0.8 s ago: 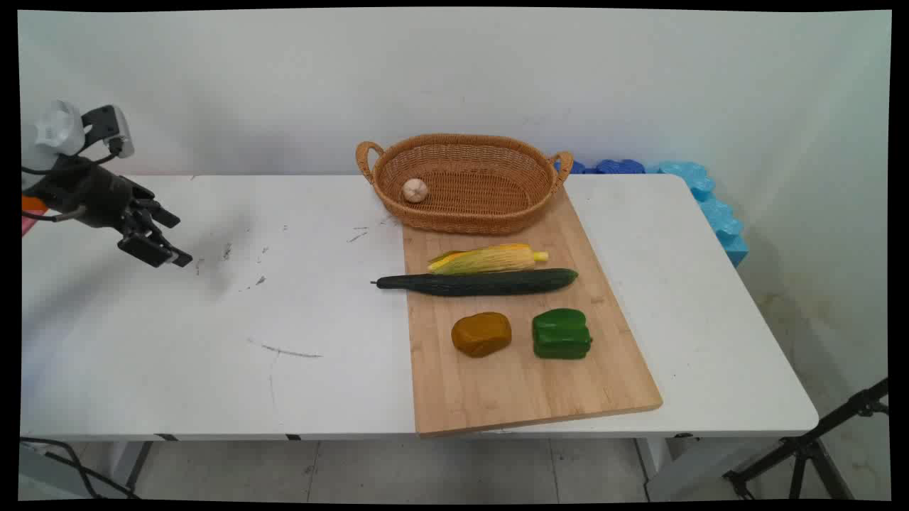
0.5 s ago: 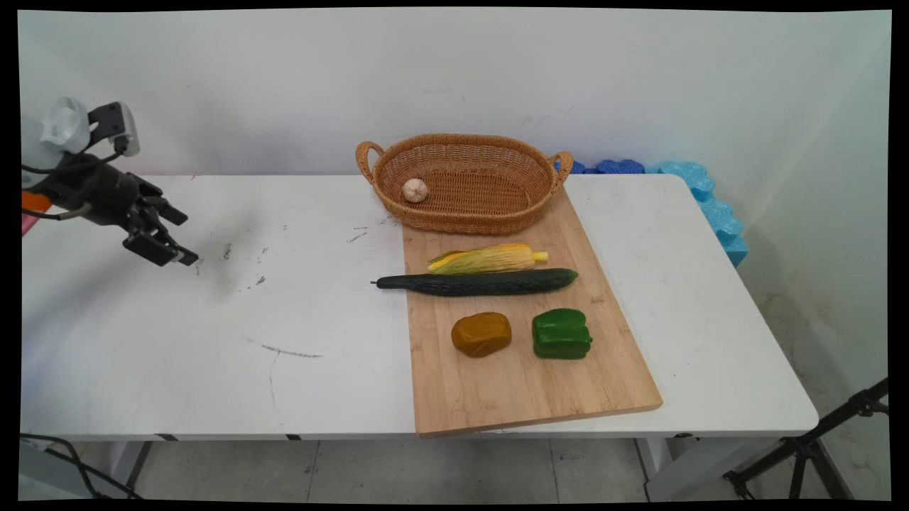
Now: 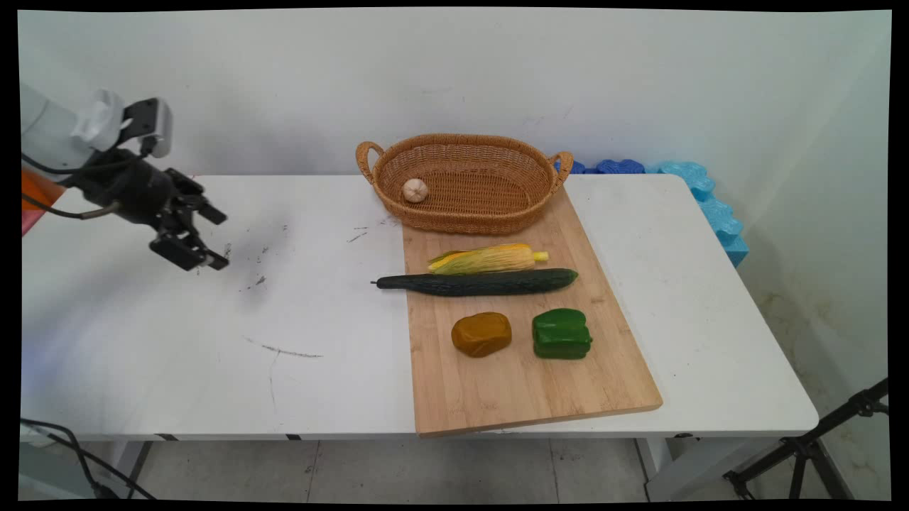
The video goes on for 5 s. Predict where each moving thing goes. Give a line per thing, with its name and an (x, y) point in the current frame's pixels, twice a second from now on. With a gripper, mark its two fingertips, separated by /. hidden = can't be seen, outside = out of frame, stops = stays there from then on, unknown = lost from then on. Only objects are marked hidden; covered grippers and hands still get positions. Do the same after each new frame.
robot gripper: (223, 264)/(222, 219) (291, 268)/(293, 220) (371, 270)/(372, 220) (456, 268)/(454, 219) (512, 273)/(510, 225) (540, 285)/(540, 237) (559, 296)/(559, 249) (561, 303)/(561, 257) (562, 297)/(561, 265) (562, 291)/(561, 272) (559, 271)/(558, 253)

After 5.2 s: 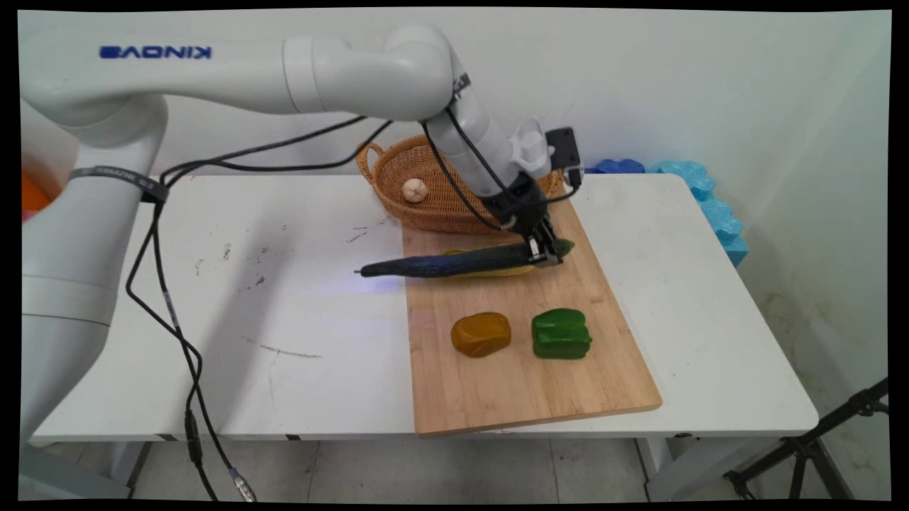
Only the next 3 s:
dark green cucumber: (467, 261) (448, 227) (429, 193) (415, 166) (416, 162) (424, 179) (429, 192)
robot gripper: (558, 263)/(557, 244) (537, 230)/(537, 212) (517, 198)/(517, 180) (500, 171)/(502, 155) (496, 166)/(498, 150) (499, 177)/(498, 152) (501, 186)/(498, 150)

